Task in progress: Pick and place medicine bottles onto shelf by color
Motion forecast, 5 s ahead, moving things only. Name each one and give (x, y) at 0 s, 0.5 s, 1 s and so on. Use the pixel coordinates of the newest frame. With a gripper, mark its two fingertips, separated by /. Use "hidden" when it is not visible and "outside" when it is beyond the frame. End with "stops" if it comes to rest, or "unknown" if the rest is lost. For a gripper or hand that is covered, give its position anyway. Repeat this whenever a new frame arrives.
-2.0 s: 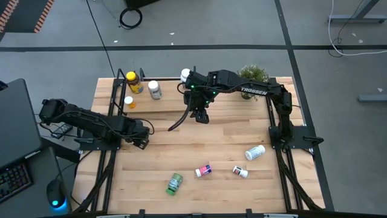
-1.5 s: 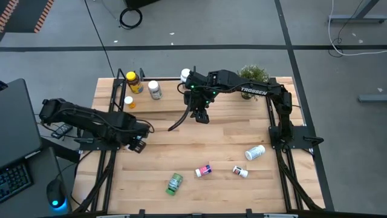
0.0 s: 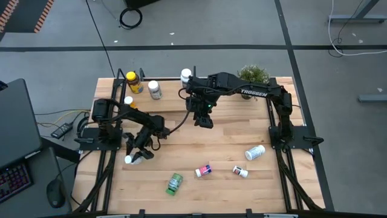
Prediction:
white bottle with blue label: (134, 159) (142, 151) (145, 150) (145, 151) hidden hidden (168, 134) (177, 132) stops
robot's left gripper: (127, 157)/(131, 162) (135, 150)/(141, 158) (142, 139)/(148, 147) (151, 136)/(159, 139) (134, 149)/(140, 152) (136, 154)/(138, 155) (172, 143)/(172, 143) (173, 136)/(174, 137) (161, 120)/(161, 121) (153, 107)/(154, 108) (148, 105)/(151, 107)
robot's right gripper: (195, 126)/(194, 121) (195, 126)/(194, 121) (201, 126)/(200, 121) (200, 126)/(198, 120) (198, 126)/(197, 121) (199, 127)/(198, 121) (204, 128)/(202, 122) (205, 140)/(206, 135) (182, 144)/(184, 139) (177, 145)/(182, 138) (176, 149)/(184, 142)

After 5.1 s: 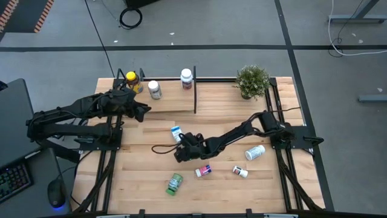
white bottle with blue label: (178, 134) (178, 134) (178, 133) (178, 133) (174, 123) (175, 104) (176, 96) (178, 101) (177, 102) (175, 98) (175, 96)
robot's left gripper: (148, 105)/(151, 108) (149, 107)/(152, 109) (149, 107)/(152, 109) (149, 107)/(152, 109) (150, 108)/(153, 110) (151, 108)/(152, 109) (150, 105)/(151, 107) (153, 100)/(155, 103) (163, 100)/(166, 111) (169, 93)/(173, 107) (169, 92)/(174, 104)
robot's right gripper: (176, 147)/(185, 141) (177, 142)/(186, 136) (177, 141)/(185, 135) (179, 140)/(184, 137) (177, 130)/(181, 125) (180, 110)/(183, 105) (182, 101)/(184, 96) (183, 107)/(185, 101) (181, 107)/(185, 103) (176, 104)/(181, 101) (175, 103)/(179, 100)

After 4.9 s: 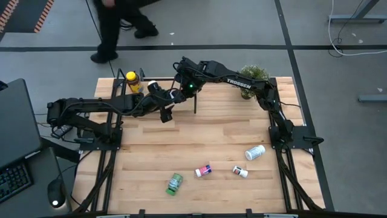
white bottle with blue label: (175, 96) (174, 95) (173, 94) (168, 97) (167, 101) (174, 101) (185, 101) (184, 102) (187, 101) stops
robot's left gripper: (169, 92)/(174, 105) (170, 96)/(173, 102) (168, 94)/(172, 99) (168, 96)/(173, 100) (166, 101)/(171, 104) (174, 100)/(179, 103) (184, 99)/(189, 102) (184, 99)/(190, 104) (183, 101)/(190, 107) (175, 104)/(182, 112) (168, 144)/(171, 151)
robot's right gripper: (175, 103)/(179, 101) (174, 102)/(179, 100) (176, 101)/(180, 97) (180, 93)/(184, 90) (180, 94)/(184, 90) (180, 95)/(184, 91) (183, 99)/(187, 94) (184, 100)/(188, 95) (188, 102)/(193, 98) (199, 105)/(203, 99) (208, 130)/(210, 121)

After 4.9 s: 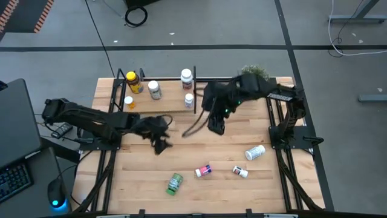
pink bottle with white cap: (203, 171) (203, 171) (203, 171) (203, 171) (203, 170) (203, 169) (202, 168) (200, 167) (198, 166) (192, 140) (192, 138)
robot's left gripper: (170, 137)/(173, 145) (168, 159)/(171, 166) (173, 163)/(176, 171) (176, 156)/(179, 164) (176, 155)/(180, 162) (176, 153)/(180, 161) (177, 150)/(181, 158) (178, 147)/(182, 155) (179, 145)/(183, 153) (179, 132)/(182, 142) (182, 130)/(186, 141)
robot's right gripper: (209, 127)/(211, 119) (209, 139)/(211, 130) (204, 166)/(202, 157) (211, 176)/(208, 167) (209, 175)/(206, 167) (207, 176)/(204, 165) (206, 174)/(204, 163) (205, 172)/(204, 163) (204, 171)/(203, 164) (192, 146)/(194, 138) (192, 144)/(193, 136)

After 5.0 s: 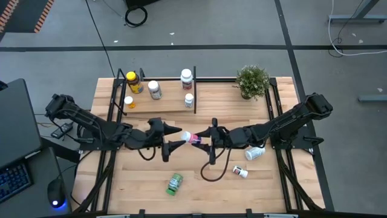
pink bottle with white cap: (192, 138) (191, 137) (191, 137) (192, 138) (191, 138) (190, 137) hidden hidden hidden hidden (145, 103)
robot's left gripper: (182, 130)/(186, 141) (184, 128)/(188, 139) (186, 127)/(190, 138) (188, 128)/(192, 139) (188, 130)/(191, 137) (188, 130)/(190, 137) (176, 122)/(179, 129) (155, 104)/(159, 110) (144, 95)/(150, 99) (147, 98)/(153, 102) (146, 98)/(152, 101)
robot's right gripper: (192, 144)/(193, 136) (192, 144)/(193, 136) (192, 144)/(193, 135) (192, 144)/(193, 136) (192, 144)/(193, 136) (193, 143)/(194, 133) (195, 146)/(197, 136) (195, 149)/(197, 140) (196, 150)/(197, 140) (197, 152)/(198, 142) (197, 153)/(198, 143)

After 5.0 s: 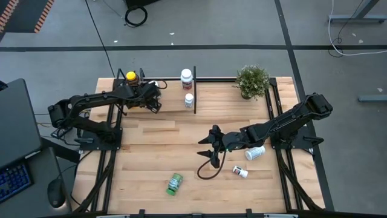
green bottle: (174, 184) (174, 184) (174, 184) (174, 184) (174, 184) (174, 184) (174, 184) (174, 184) (174, 181) (175, 172) (179, 172)
robot's left gripper: (146, 98)/(152, 101) (143, 97)/(150, 100) (141, 95)/(151, 100) (145, 105)/(155, 112) (159, 140)/(167, 147) (165, 172)/(173, 180) (163, 182)/(171, 190) (169, 178)/(177, 186) (173, 176)/(181, 184) (181, 158)/(185, 165) (180, 149)/(186, 157)
robot's right gripper: (197, 153)/(198, 143) (198, 153)/(199, 143) (198, 153)/(199, 143) (198, 153)/(200, 144) (211, 154)/(212, 145) (207, 156)/(208, 147) (206, 157)/(206, 148) (207, 157)/(208, 148) (208, 157)/(209, 148) (208, 157)/(209, 147) (207, 154)/(209, 145)

